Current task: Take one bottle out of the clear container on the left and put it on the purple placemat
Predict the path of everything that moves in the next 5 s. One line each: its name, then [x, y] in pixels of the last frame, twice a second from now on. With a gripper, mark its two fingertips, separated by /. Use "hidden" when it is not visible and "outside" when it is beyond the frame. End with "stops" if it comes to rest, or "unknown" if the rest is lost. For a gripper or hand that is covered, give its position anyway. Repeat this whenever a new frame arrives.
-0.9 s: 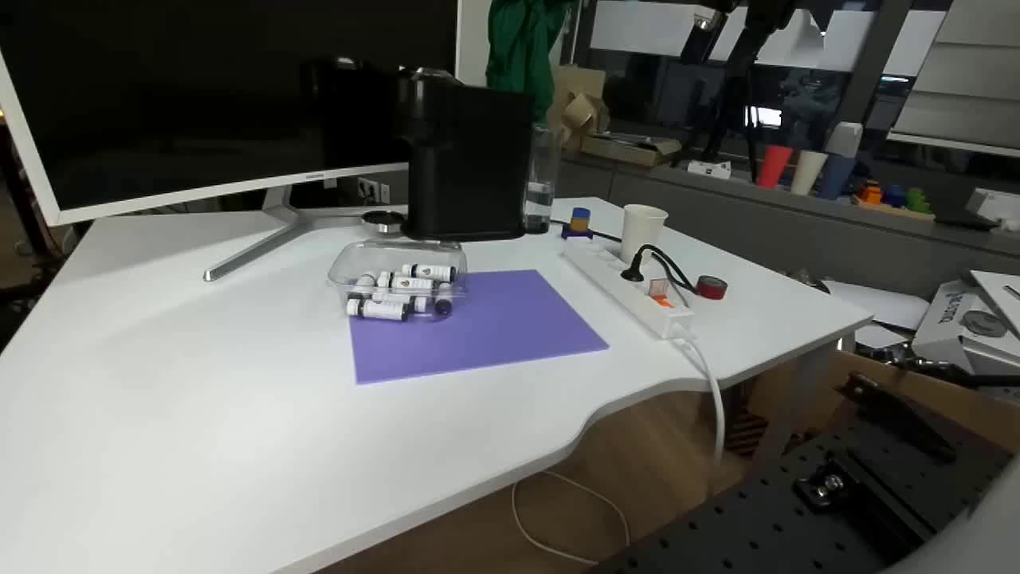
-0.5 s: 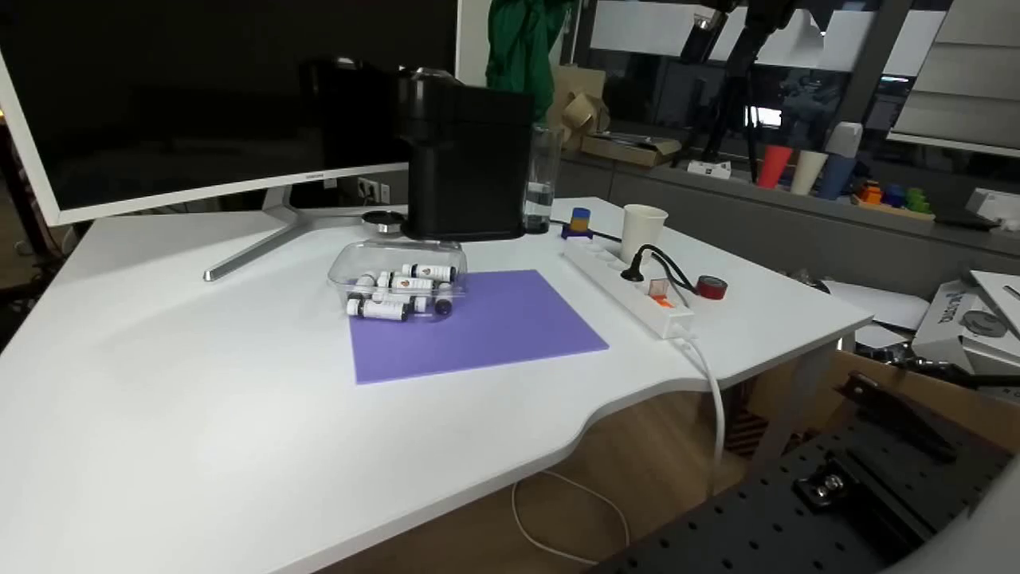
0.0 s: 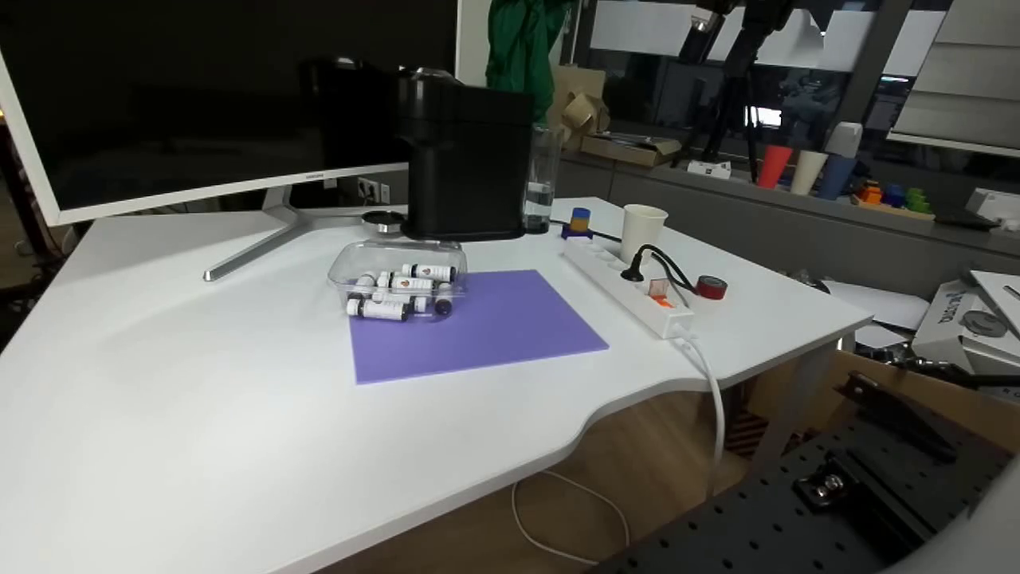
small white bottle with dark ends: [408, 282] [408, 282] [408, 282] [408, 282] [408, 282] [408, 282] [408, 282] [409, 282] [410, 282] [414, 278] [412, 242]
gripper: [729, 71]/[692, 63] [647, 113]/[613, 117] [545, 166]/[515, 179] [495, 194]/[465, 209] [478, 192]/[447, 209] [427, 219]/[394, 238] [420, 249]/[388, 269] [410, 262]/[379, 283] [410, 267]/[388, 283] [407, 279]/[397, 286] [402, 239]/[393, 245]

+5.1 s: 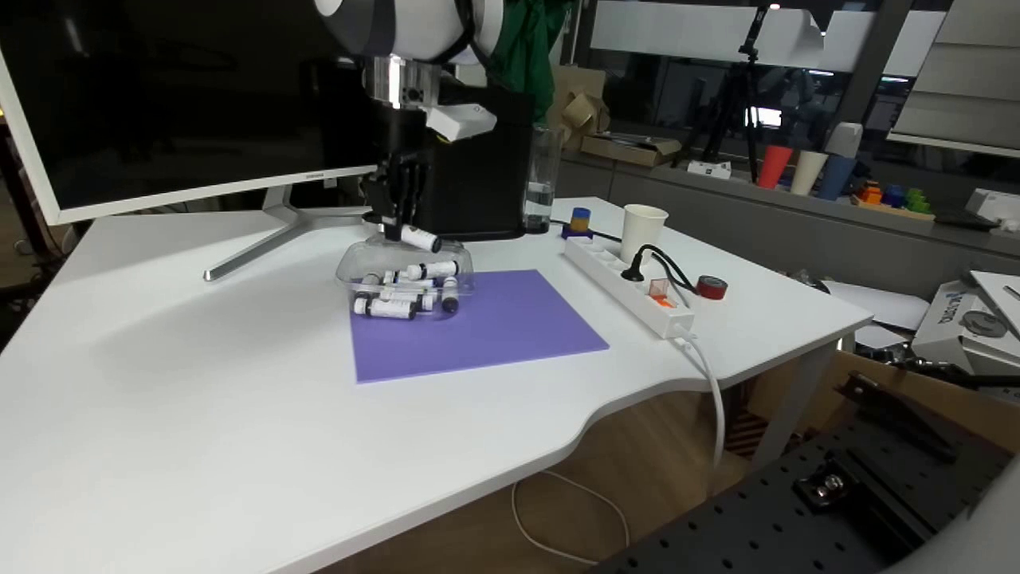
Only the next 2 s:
small white bottle with dark ends: [411, 236] [458, 209] [511, 248] [518, 280] [513, 297]
gripper: [403, 231]/[394, 236] [447, 204]/[438, 209] [506, 242]/[496, 247] [511, 275]/[500, 280] [519, 264]/[490, 276]

